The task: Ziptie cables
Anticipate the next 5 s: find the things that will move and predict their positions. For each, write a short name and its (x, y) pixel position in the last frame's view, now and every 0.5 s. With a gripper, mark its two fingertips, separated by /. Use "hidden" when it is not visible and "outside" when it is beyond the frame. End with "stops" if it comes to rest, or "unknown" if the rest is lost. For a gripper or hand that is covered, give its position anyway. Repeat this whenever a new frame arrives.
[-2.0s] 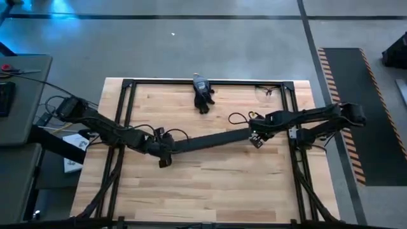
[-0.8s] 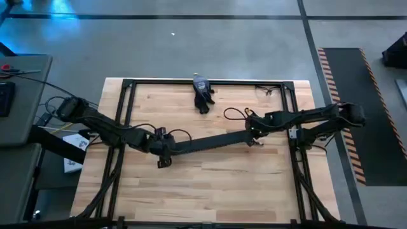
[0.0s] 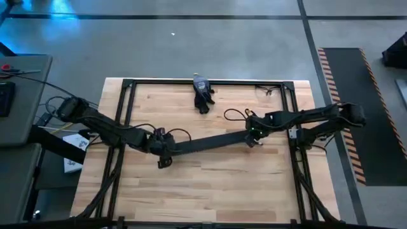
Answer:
black slotted cable duct: (209, 142) (209, 143) (209, 143) (208, 143) (208, 144) (208, 145) (207, 146) (208, 147) (208, 147) (209, 150) (209, 152)
black cable with connector: (217, 142) (217, 143) (216, 143) (216, 144) (216, 145) (216, 146) (215, 147) (216, 148) (216, 148) (216, 153) (216, 154)
left gripper: (172, 152)/(172, 147) (172, 152)/(171, 147) (172, 152)/(171, 146) (171, 151)/(171, 146) (170, 151)/(170, 146) (171, 151)/(171, 146) (168, 155)/(168, 149) (166, 157)/(167, 146) (175, 159)/(171, 146) (176, 153)/(167, 141) (184, 143)/(179, 134)
right gripper: (245, 141)/(245, 137) (245, 142)/(244, 138) (244, 142)/(243, 138) (243, 144)/(242, 140) (242, 146)/(241, 142) (245, 148)/(244, 144) (243, 148)/(242, 141) (224, 151)/(222, 142) (203, 154)/(203, 141) (207, 155)/(207, 144) (218, 144)/(217, 138)

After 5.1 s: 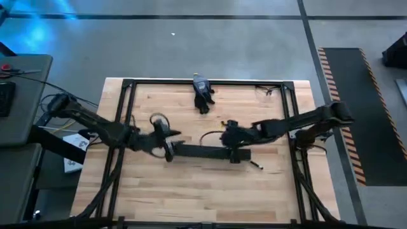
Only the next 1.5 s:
left gripper: (185, 141)/(181, 132) (176, 134)/(174, 128) (167, 128)/(166, 124) (158, 121)/(158, 120)
right gripper: (221, 141)/(219, 137) (233, 138)/(232, 135) (245, 134)/(244, 132) (257, 131)/(257, 130)

